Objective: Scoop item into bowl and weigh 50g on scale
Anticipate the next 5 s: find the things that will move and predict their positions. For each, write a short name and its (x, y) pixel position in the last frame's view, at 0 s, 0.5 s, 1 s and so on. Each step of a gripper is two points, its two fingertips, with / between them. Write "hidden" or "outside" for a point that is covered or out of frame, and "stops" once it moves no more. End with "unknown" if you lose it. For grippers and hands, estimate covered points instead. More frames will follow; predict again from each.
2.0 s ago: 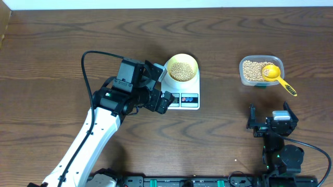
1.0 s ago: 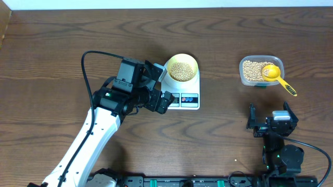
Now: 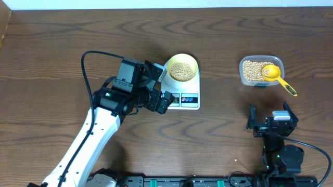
robot's left gripper: (152, 87)/(173, 99) (152, 87)/(173, 99) (152, 87)/(173, 99) (152, 87)/(173, 99) (152, 87)/(173, 99) (154, 78)/(175, 90) (117, 62)/(145, 69) (85, 72)/(117, 75) (81, 71)/(114, 73) (79, 80)/(111, 78) (84, 88)/(114, 86)

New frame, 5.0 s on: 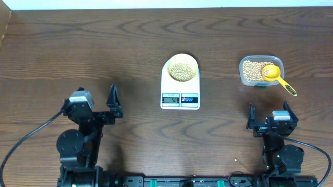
robot's left gripper: (84, 88)/(114, 86) (84, 92)/(114, 92) (85, 92)/(115, 92) (85, 97)/(116, 97) (85, 97)/(115, 98) (86, 98)/(116, 98) (95, 103)/(122, 103) (95, 104)/(123, 106) (91, 105)/(119, 105) stops

